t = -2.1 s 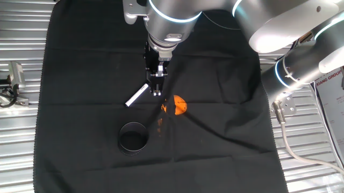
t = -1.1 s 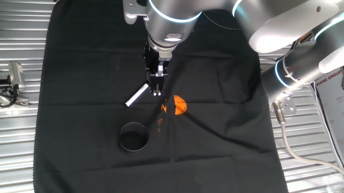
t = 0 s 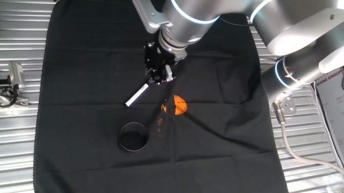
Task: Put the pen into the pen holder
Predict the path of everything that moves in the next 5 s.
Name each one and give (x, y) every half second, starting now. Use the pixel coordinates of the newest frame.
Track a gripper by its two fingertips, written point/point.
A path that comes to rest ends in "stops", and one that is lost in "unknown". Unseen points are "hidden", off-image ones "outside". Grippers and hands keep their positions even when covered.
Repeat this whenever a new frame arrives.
gripper: (150, 80)/(148, 76) (149, 78)/(149, 78) (149, 78)/(149, 78) (149, 78)/(149, 78) (150, 78)/(150, 78) (148, 85)/(148, 85) (146, 89)/(146, 89) (146, 91)/(146, 91) (146, 93)/(146, 93) (145, 89)/(145, 89) (145, 89)/(145, 89)

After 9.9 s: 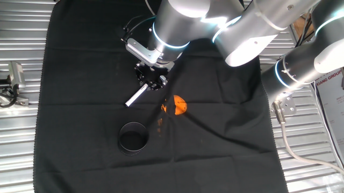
white marker pen with black cap: (140, 92) (140, 93) (140, 93) (139, 90) (140, 85) (140, 80) (142, 79) (144, 85) (146, 91) (145, 96) (146, 102)
gripper: (147, 89)/(142, 86) (146, 89)/(143, 87) (146, 89)/(143, 87) (146, 85)/(143, 83) (147, 79)/(144, 77) (148, 74)/(145, 72) (150, 73)/(147, 71) (150, 79)/(147, 77) (152, 84)/(149, 82) (152, 90)/(148, 88) (153, 96)/(150, 95)

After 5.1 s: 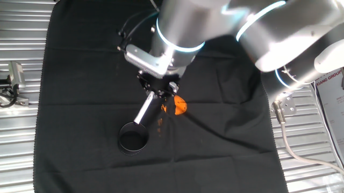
white marker pen with black cap: (147, 103) (147, 108) (148, 111) (148, 113) (147, 115) (146, 117) (144, 119) (143, 120) (143, 121) hidden hidden
gripper: (153, 96)/(150, 95) (154, 101)/(151, 99) (154, 103)/(151, 101) (155, 105)/(151, 103) (155, 107)/(151, 105) (154, 108)/(151, 106) (151, 109)/(148, 107) (151, 110)/(148, 108) (151, 111)/(147, 109) stops

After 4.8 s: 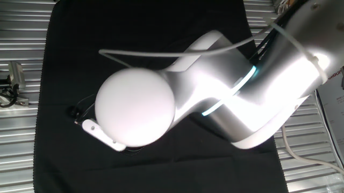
gripper: (150, 112)/(146, 110) (149, 115)/(146, 112) (148, 116)/(145, 114) (148, 117)/(144, 115) (147, 118)/(143, 116) (147, 118)/(143, 116) (147, 118)/(143, 116) (148, 119)/(142, 116) (148, 119)/(143, 115) (156, 110)/(151, 107) (164, 99)/(159, 95)

